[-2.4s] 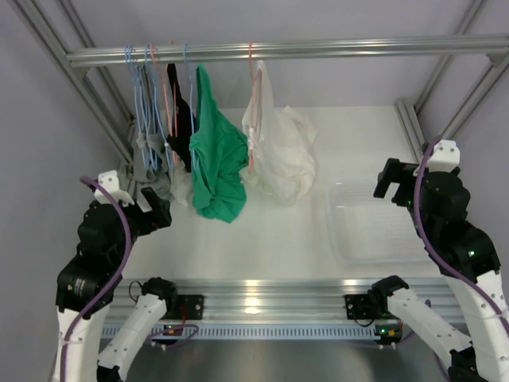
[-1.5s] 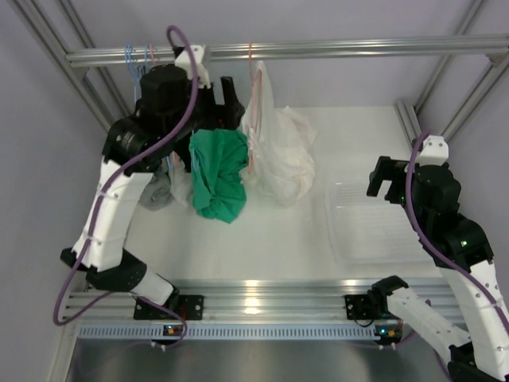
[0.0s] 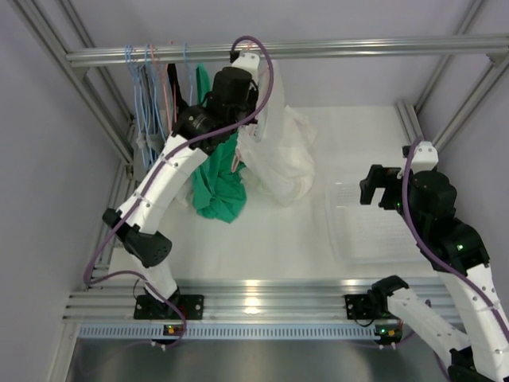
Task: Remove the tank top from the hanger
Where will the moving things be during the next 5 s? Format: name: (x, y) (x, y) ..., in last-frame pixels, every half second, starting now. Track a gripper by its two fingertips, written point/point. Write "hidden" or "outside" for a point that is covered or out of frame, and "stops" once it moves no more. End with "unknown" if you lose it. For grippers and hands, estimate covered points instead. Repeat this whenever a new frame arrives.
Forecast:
white tank top: (278, 147) (269, 155) (267, 158) (268, 155) (265, 158) (261, 170) (258, 186) (258, 192) (258, 191) (260, 190) (265, 188)
pink hanger: (250, 110) (239, 114) (236, 116) (238, 110) (233, 120) (230, 148) (230, 172) (231, 179) (231, 182) (238, 150) (257, 108)
robot's left gripper: (249, 107)/(249, 107) (235, 106)/(236, 106) (233, 110)/(233, 110) (238, 105)/(238, 105) (234, 109)/(234, 109) (220, 139)/(221, 139) (227, 176)/(227, 176) (229, 180)/(229, 180) (226, 184)/(226, 184) (221, 165)/(221, 165) (254, 116)/(254, 116)
robot's right gripper: (362, 182)/(397, 182) (353, 184)/(387, 183) (347, 181)/(379, 179) (346, 181)/(377, 180) (345, 181)/(377, 180) (306, 169)/(327, 158) (274, 152)/(295, 140) (285, 140)/(285, 140) (305, 125)/(306, 125) (279, 155)/(279, 155) (273, 204)/(273, 203)

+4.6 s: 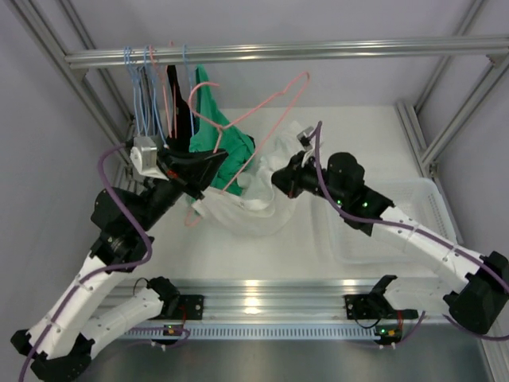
white tank top: (261, 189) (266, 187) (261, 203) (254, 211) (253, 212) (253, 212) (253, 212) (253, 212) (253, 212) (253, 212) (253, 223)
pink hanger: (240, 142) (261, 100) (253, 81) (224, 97) (208, 168) (223, 125) (230, 108) stops
robot's left gripper: (227, 150)/(227, 150) (253, 112)/(253, 112) (249, 112)/(249, 113) (210, 110)/(210, 110) (195, 179)/(195, 179) (223, 122)/(223, 122) (234, 97)/(234, 97) (232, 113)/(238, 112) (195, 137)/(226, 132) (152, 168)/(183, 164) (134, 183)/(168, 178)
robot's right gripper: (267, 175)/(268, 175) (277, 204)/(277, 204) (261, 241)/(261, 241) (261, 223)/(266, 221) (274, 212)/(292, 207) (286, 208)/(307, 203) (289, 207)/(311, 202) (286, 207)/(312, 201) (270, 190)/(292, 179) (264, 193)/(285, 180) (277, 207)/(278, 206)

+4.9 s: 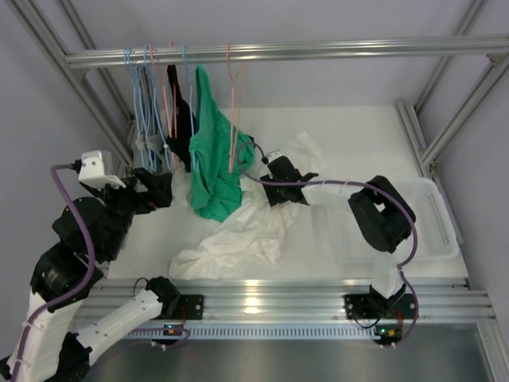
white tank top: (252, 218) (256, 238) (292, 188) (391, 159) (440, 168) (398, 198) (374, 222) (375, 231) stops
robot's left gripper: (136, 177)/(170, 173) (141, 204)/(174, 200) (127, 206)/(160, 198) (130, 206)/(163, 198) (132, 206)/(164, 198) (133, 206)/(165, 199) (128, 207)/(160, 198) (126, 198)/(158, 190) (169, 126)/(205, 124) (179, 118)/(206, 117) (192, 115)/(196, 115)
robot's right gripper: (271, 201)/(282, 196) (284, 207)/(285, 206) (306, 154)/(307, 153) (423, 108)/(426, 108) (466, 141)/(469, 141) (394, 170)/(397, 170) (386, 206)/(388, 207) (371, 211)/(397, 230) (375, 167)/(408, 177) (365, 177)/(398, 177) (362, 178)/(393, 177)

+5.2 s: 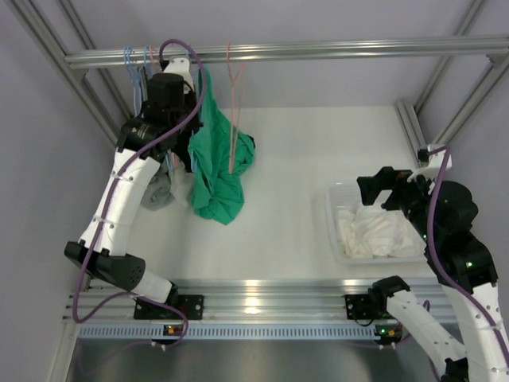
green tank top: (218, 159) (218, 160) (216, 162) (212, 194) (213, 220) (212, 224) (211, 224) (210, 220) (206, 221) (205, 221) (212, 232)
blue hanger: (193, 110) (192, 111) (185, 129) (176, 188) (181, 217) (181, 219) (181, 220) (180, 220) (168, 221) (163, 213) (169, 154)
robot's left gripper: (195, 114)/(195, 114) (191, 111)/(191, 111) (183, 134)/(184, 134) (170, 199)/(170, 199) (175, 233)/(175, 233) (171, 233)/(171, 233) (172, 234)/(172, 234) (171, 235)/(172, 235) (159, 243)/(159, 243) (156, 237)/(156, 237) (169, 180)/(169, 180)
robot's right gripper: (360, 177)/(392, 176) (357, 177)/(388, 175) (335, 186)/(358, 173) (258, 191)/(269, 162) (198, 182)/(218, 159) (203, 175)/(216, 161) (204, 172)/(205, 170) (217, 152)/(217, 152) (211, 135)/(212, 135) (210, 152)/(210, 152) (227, 196)/(228, 195)

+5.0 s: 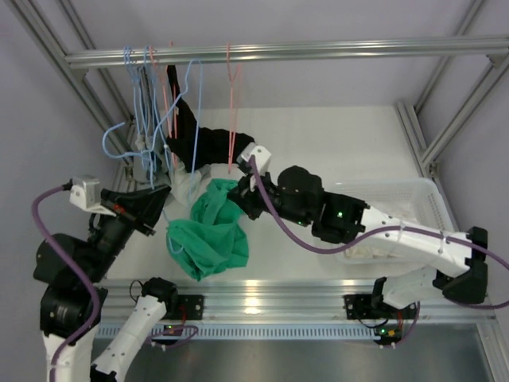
green tank top: (212, 232) (222, 230) stops
blue hanger: (169, 154) (175, 85) (167, 104) (168, 142) (177, 145) (184, 120) (187, 110) (191, 111) stops
robot's left gripper: (167, 184)/(167, 184) (180, 112)/(180, 112) (156, 140)/(156, 140) (174, 164)/(174, 164) (166, 166)/(166, 166) (180, 121)/(180, 121) (192, 114)/(193, 114) (195, 117)/(195, 117) (145, 137)/(182, 134) (124, 196)/(157, 190) (135, 208)/(166, 202)
robot's right gripper: (226, 194)/(227, 193) (260, 236)/(260, 235) (255, 238)/(256, 237) (239, 248)/(260, 227) (239, 246)/(260, 226) (243, 242)/(265, 222) (246, 240)/(267, 221) (249, 237)/(271, 219) (241, 246)/(260, 226) (226, 248)/(241, 224) (206, 234)/(222, 210)

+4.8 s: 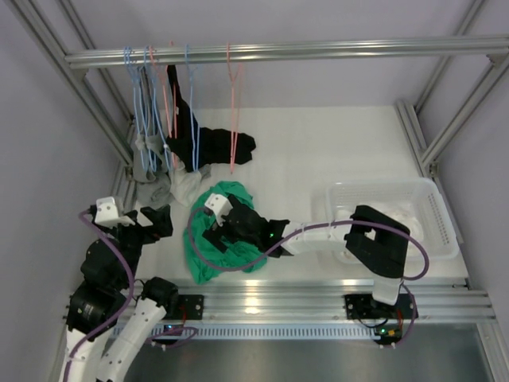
green tank top: (222, 231) (223, 235) (242, 252) (268, 251) (295, 197) (377, 162) (366, 208) (367, 213) (367, 212) (370, 209) (374, 215)
robot's right gripper: (210, 237)/(226, 213) (210, 246)/(227, 225) (222, 240)/(223, 239) (259, 232)/(260, 231) (295, 183)/(297, 182) (375, 145)/(378, 145) (371, 197)/(373, 197) (378, 198)/(380, 199) (380, 216)/(381, 217) (379, 206)/(380, 207) (376, 196)/(395, 215)

